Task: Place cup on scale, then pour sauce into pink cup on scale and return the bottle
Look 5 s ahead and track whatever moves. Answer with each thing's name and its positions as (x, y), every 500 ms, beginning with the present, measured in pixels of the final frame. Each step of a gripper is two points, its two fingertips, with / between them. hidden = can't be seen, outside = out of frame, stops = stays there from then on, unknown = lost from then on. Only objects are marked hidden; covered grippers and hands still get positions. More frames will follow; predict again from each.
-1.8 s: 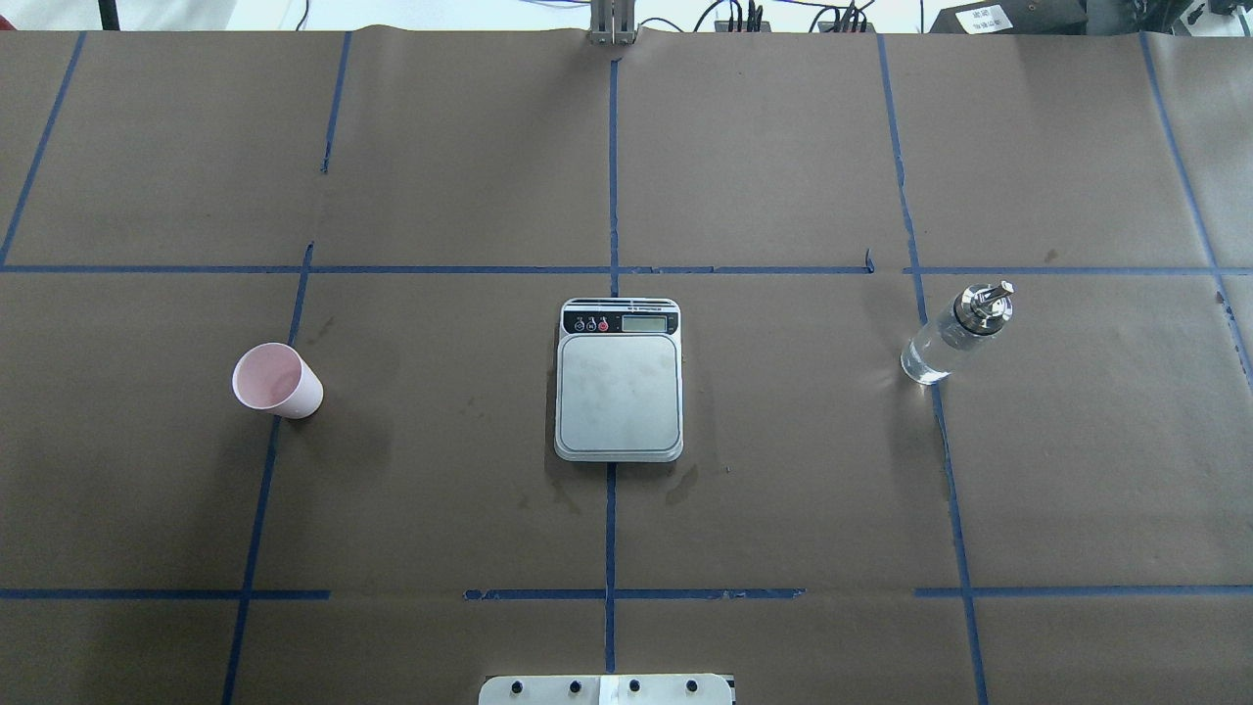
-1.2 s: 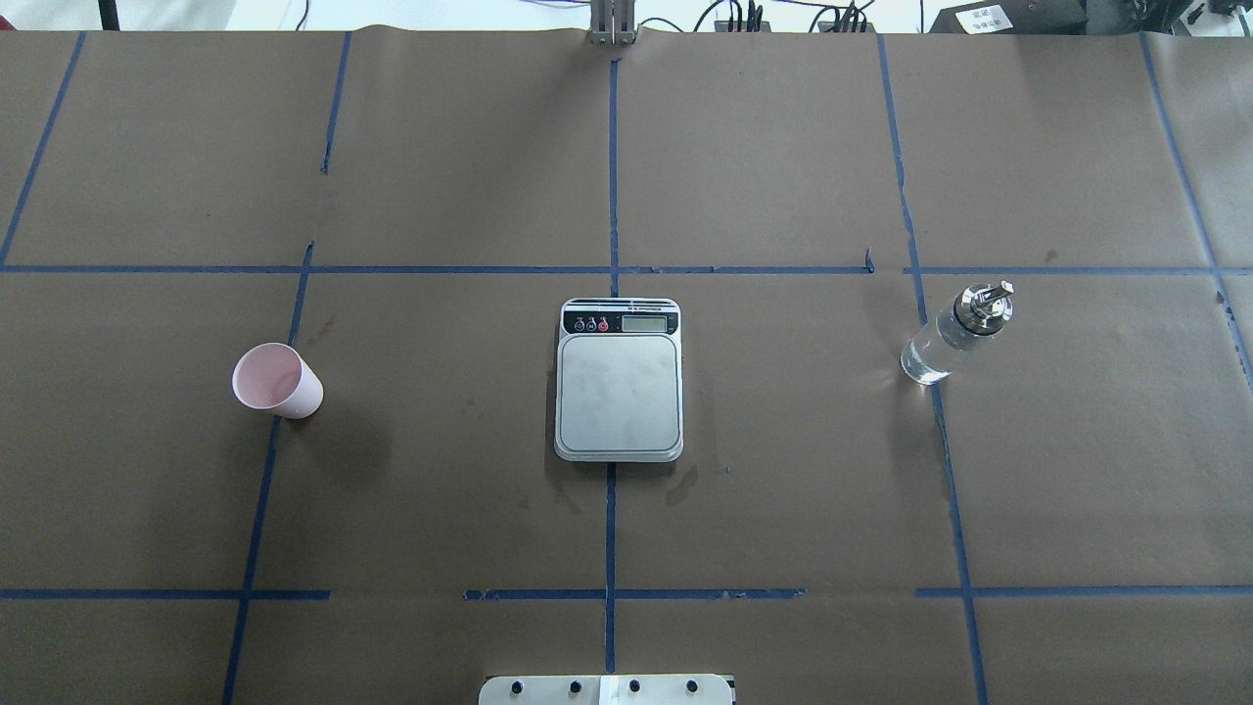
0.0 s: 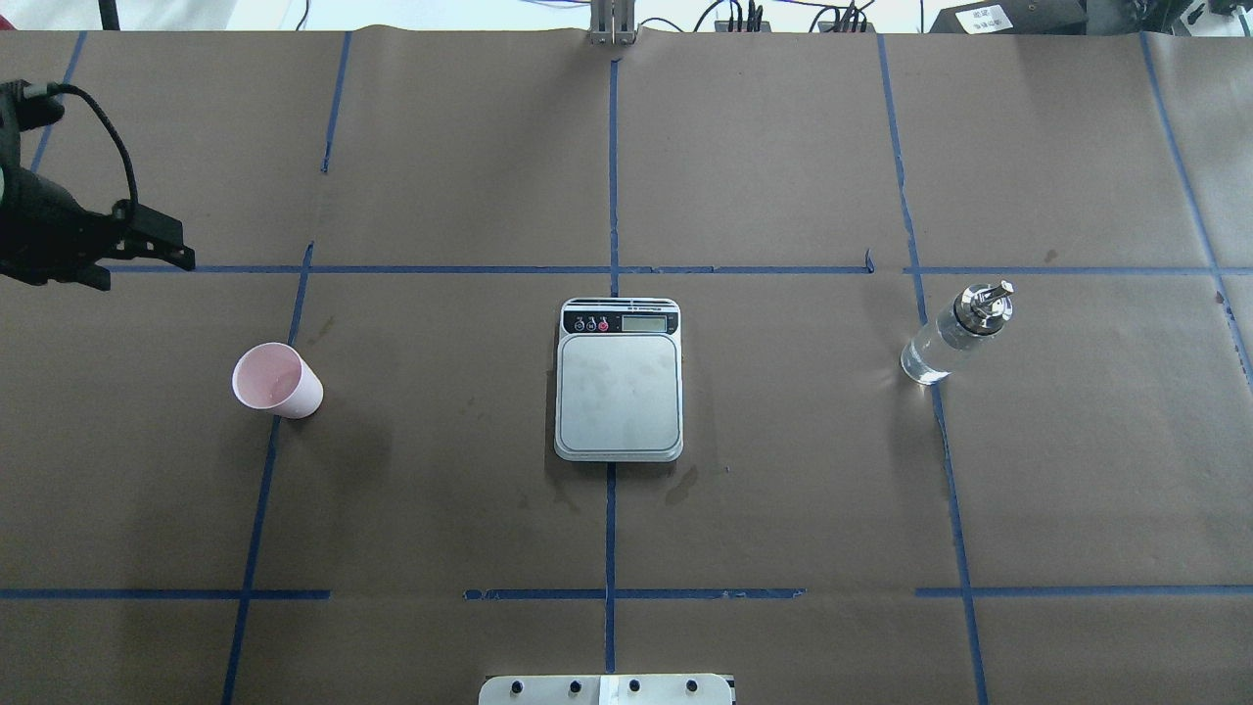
pink cup: (278, 382) (278, 382) (278, 382) (278, 382) (278, 382) (283, 380) (324, 355) (442, 321) (568, 339) (612, 367) (612, 373)
robot's left gripper: (109, 274)/(189, 257) (164, 353)/(239, 332) (187, 380)/(261, 361) (204, 382)/(276, 364) (215, 388)/(279, 373) (251, 393)/(264, 390) (265, 379)/(267, 378) (414, 328)/(417, 327) (551, 362)/(553, 361) (582, 384)/(584, 382) (589, 393)/(591, 392)

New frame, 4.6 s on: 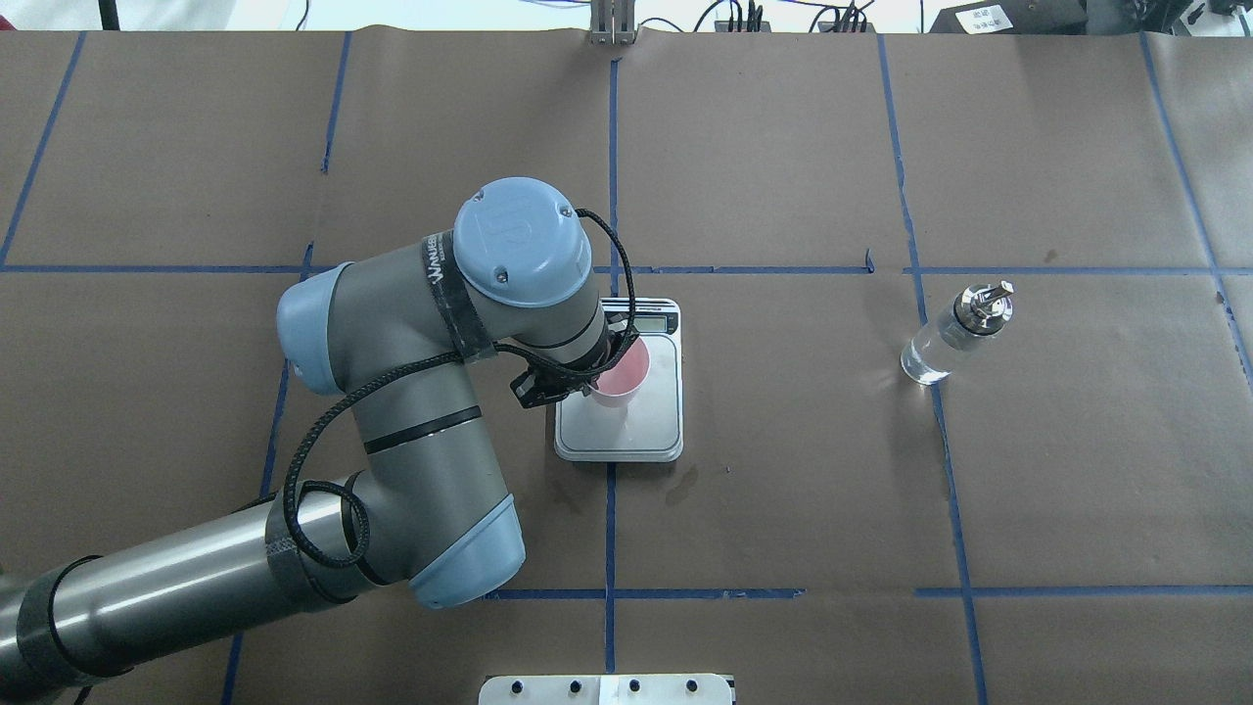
robot's left gripper: (585, 387)/(587, 385) (588, 393)/(590, 392) (573, 397)/(607, 377) (542, 392)/(621, 350) (478, 290)/(566, 247) (329, 134)/(429, 100) (113, 67)/(222, 62) outside/(67, 88) outside/(9, 164) outside outside
robot's right gripper: outside outside outside outside outside (1164, 285)/outside (1075, 337)/(1160, 349) (989, 374)/(1073, 376) (959, 361)/(1040, 358) (946, 358)/(1023, 352) (915, 358)/(990, 351)

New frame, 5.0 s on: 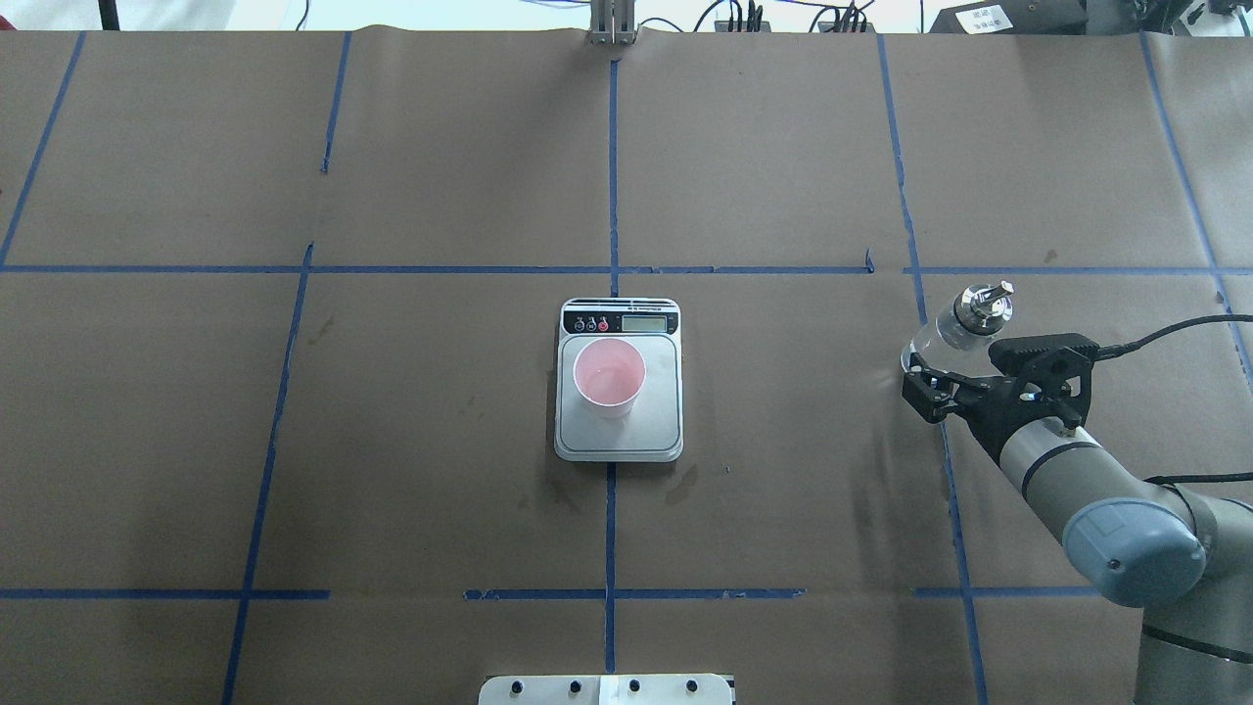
clear glass bottle with metal spout: (955, 335) (955, 335) (955, 335) (954, 334) (951, 326) (941, 304) (924, 272) (907, 239) (899, 229) (844, 262) (794, 295)
robot's right gripper: (915, 358)/(990, 351) (909, 361)/(982, 353) (909, 353)/(982, 345) (910, 342)/(983, 334) (904, 334)/(977, 326) (908, 303)/(960, 296) (900, 267)/(957, 248) (863, 230)/(921, 202) (869, 223)/(927, 187) (847, 253)/(898, 215) (774, 302)/(815, 265)

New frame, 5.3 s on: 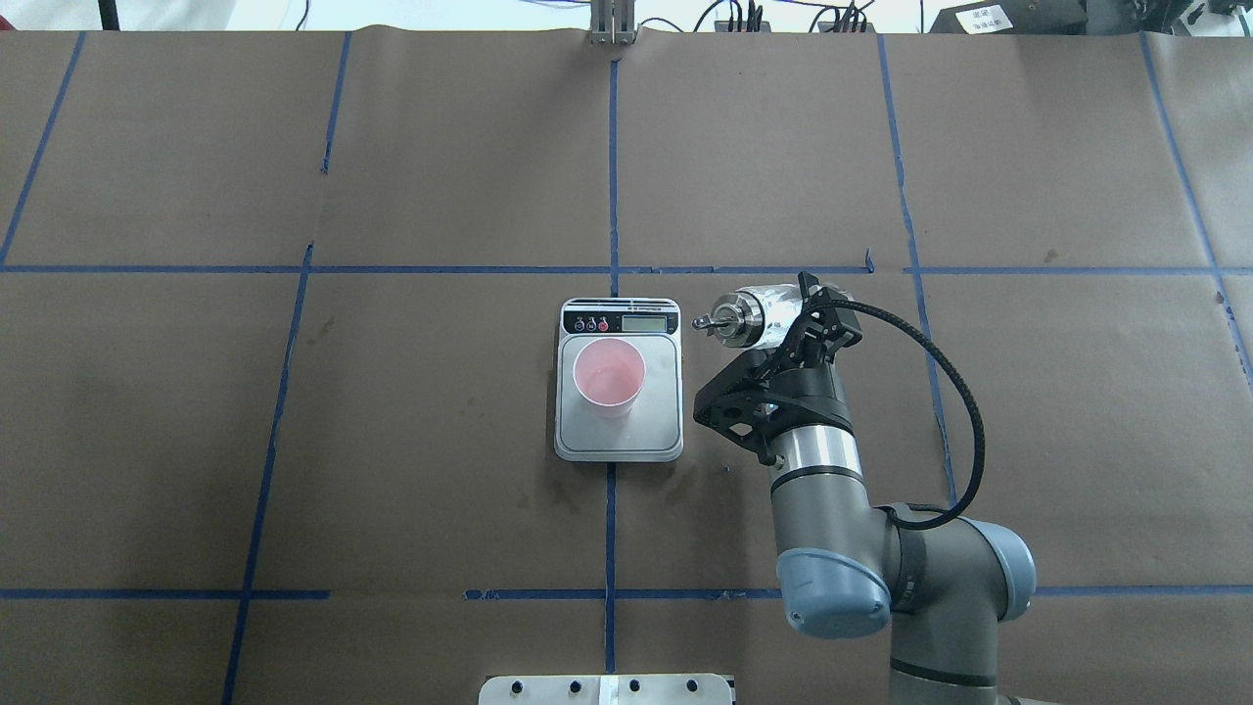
clear glass bottle with metal spout: (777, 313) (747, 294) (748, 286) (753, 278) (755, 273) (754, 269) (759, 276) (757, 277) (750, 273) (743, 268) (777, 245)
robot's right gripper: (766, 311)/(803, 277) (742, 290)/(763, 254) (754, 280)/(759, 246) (763, 272)/(758, 240) (768, 265)/(754, 235) (766, 261)/(751, 230) (770, 269)/(765, 237) (757, 286)/(767, 252) (732, 303)/(764, 271) (714, 288)/(765, 256) (733, 251)/(797, 233)

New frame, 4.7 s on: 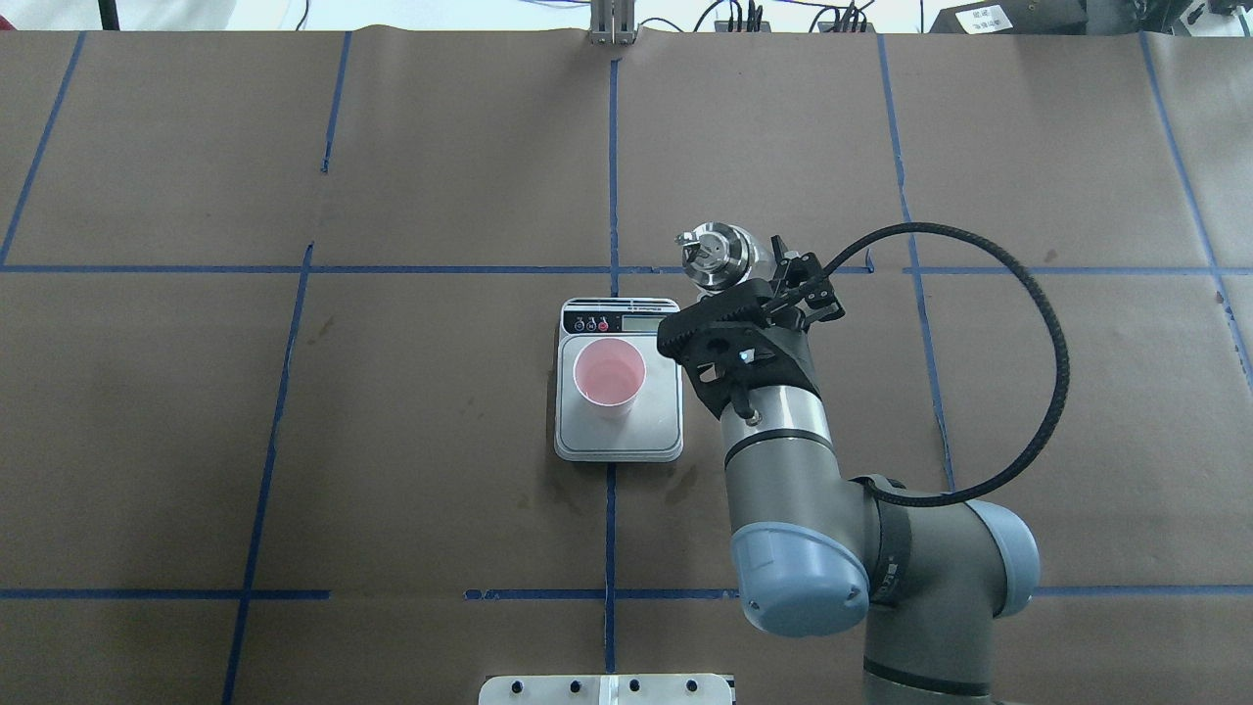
clear glass bottle with metal spout: (740, 266) (805, 228) (877, 236) (950, 250) (956, 276) (959, 300) (961, 304) (960, 311) (958, 319) (957, 324) (954, 330)
robot's right gripper: (717, 272)/(775, 245) (771, 233)/(833, 224) (856, 225)/(916, 231) (915, 248)/(972, 259) (919, 270)/(972, 281) (925, 287)/(978, 297) (931, 294)/(984, 303) (930, 300)/(982, 309) (927, 303)/(980, 312) (911, 304)/(986, 317) (903, 320)/(978, 333)

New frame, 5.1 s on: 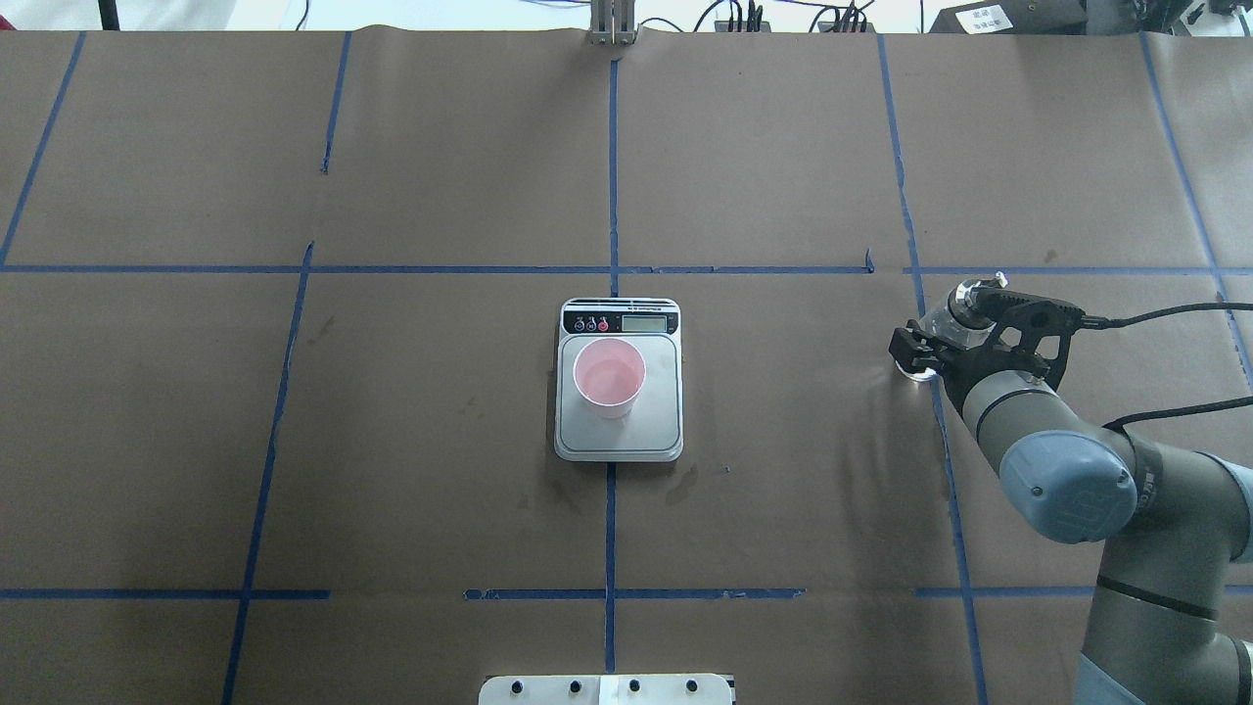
robot's right gripper: (912, 327)/(987, 340) (931, 351)/(1009, 363) (926, 369)/(1009, 381) (934, 417)/(1023, 422) (989, 406)/(1082, 397) (1111, 331)/(1196, 313) outside outside outside outside outside

